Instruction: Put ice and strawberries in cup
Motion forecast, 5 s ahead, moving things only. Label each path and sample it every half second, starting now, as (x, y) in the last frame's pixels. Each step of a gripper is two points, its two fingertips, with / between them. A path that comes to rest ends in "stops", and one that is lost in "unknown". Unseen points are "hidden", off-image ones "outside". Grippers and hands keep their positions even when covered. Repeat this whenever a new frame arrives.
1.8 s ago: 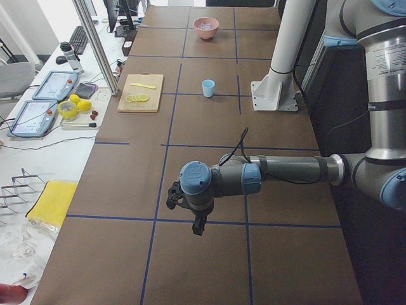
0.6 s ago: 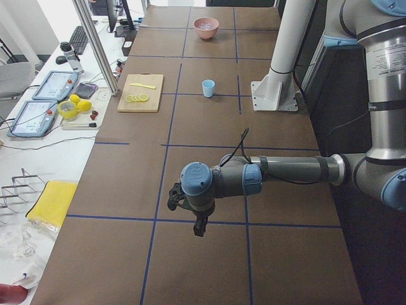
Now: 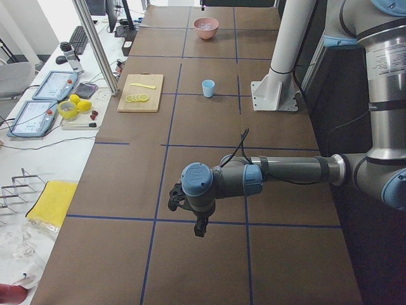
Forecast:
clear ice cube: (202, 27) (202, 27) (202, 27) (202, 27) (202, 26) (202, 25) (201, 24) (198, 22) (195, 19) (196, 40) (202, 60)
robot's right gripper: (206, 13)/(204, 8) (205, 24)/(204, 18) (206, 27)/(204, 22) (205, 30)/(204, 24) (206, 31)/(204, 26) (206, 30)/(205, 28) (205, 28)/(205, 27) (200, 22)/(200, 20) (198, 21)/(198, 20) (199, 45)/(199, 43) (205, 64)/(205, 62)

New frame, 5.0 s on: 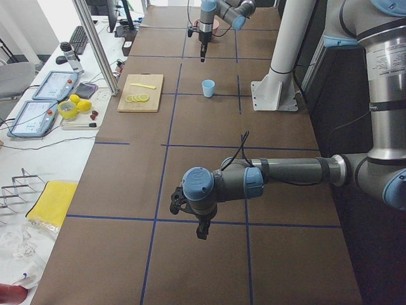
clear ice cube: (202, 61) (207, 73) (206, 79) hidden hidden hidden hidden hidden hidden hidden hidden
robot's right gripper: (205, 64)/(206, 62) (209, 76)/(210, 74) (208, 82)/(209, 79) (208, 83)/(209, 79) (207, 82)/(209, 74) (199, 68)/(200, 60) (196, 47)/(194, 40) (203, 31)/(199, 26) (209, 24)/(203, 19) (209, 26)/(203, 21) (212, 29)/(205, 25)

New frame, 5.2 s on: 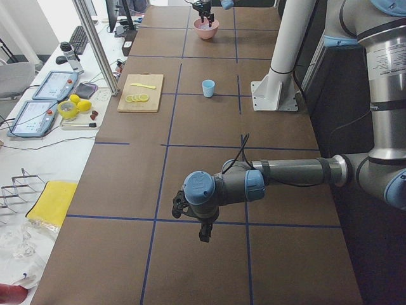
clear ice cube: (206, 27) (206, 27) (206, 27) (206, 24) (204, 18) (201, 30) (198, 46) (203, 63) (209, 80) hidden hidden
robot's right gripper: (213, 30)/(206, 26) (214, 31)/(208, 27) (213, 31)/(209, 29) (212, 30)/(210, 29) (209, 22)/(208, 21) (203, 27)/(203, 26) (203, 51)/(203, 49) (209, 76)/(210, 74) (213, 84)/(214, 82) (214, 85)/(215, 80) (208, 77)/(210, 69)

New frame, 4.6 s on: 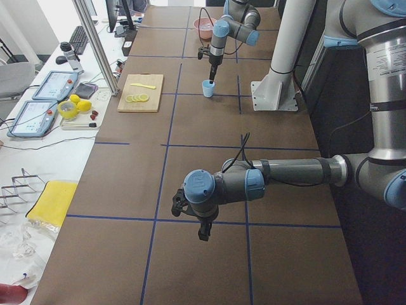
robot's right gripper: (213, 85)/(215, 79) (206, 73)/(208, 65) (202, 51)/(201, 44) (206, 27)/(203, 21) (213, 18)/(209, 12) (211, 21)/(209, 15) (212, 25)/(210, 19) (213, 27)/(211, 21) (213, 29)/(211, 23) stops

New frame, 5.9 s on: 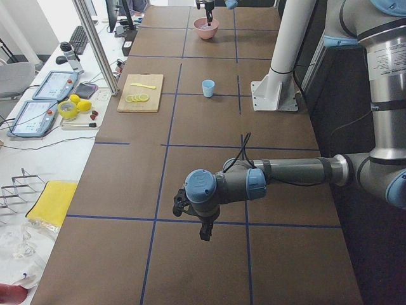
clear ice cube: (207, 25) (205, 24) (201, 28) (198, 31) (203, 50) (207, 65) hidden hidden hidden hidden hidden
robot's left gripper: (209, 234)/(214, 211) (209, 234)/(215, 211) (209, 234)/(215, 210) (209, 234)/(215, 211) (209, 234)/(214, 210) (209, 234)/(215, 210) (210, 234)/(216, 211) (210, 234)/(216, 211) (207, 231)/(213, 208) (196, 218)/(205, 196) (185, 210)/(197, 190)
robot's right gripper: (212, 29)/(212, 27) (210, 25)/(209, 23) (203, 22)/(202, 20) (201, 35)/(201, 33) (207, 56)/(207, 54) (211, 73)/(211, 71) (211, 84)/(211, 81) (211, 85)/(212, 79) (206, 78)/(207, 70) (195, 55)/(194, 48) (194, 26)/(191, 21)

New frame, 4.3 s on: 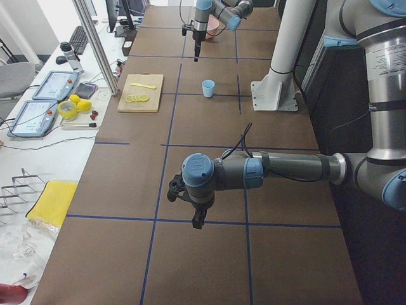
robot's left gripper: (201, 223)/(208, 201) (188, 212)/(199, 191) (178, 205)/(190, 185) (175, 197)/(188, 177) (183, 182)/(192, 163) (196, 179)/(202, 162) (202, 185)/(206, 169) (206, 191)/(210, 175) (211, 191)/(215, 175) (213, 188)/(217, 173) (215, 183)/(216, 177)
robot's right gripper: (198, 64)/(199, 57) (193, 37)/(191, 31) (200, 10)/(196, 5) (214, 2)/outside (216, 3)/outside stops

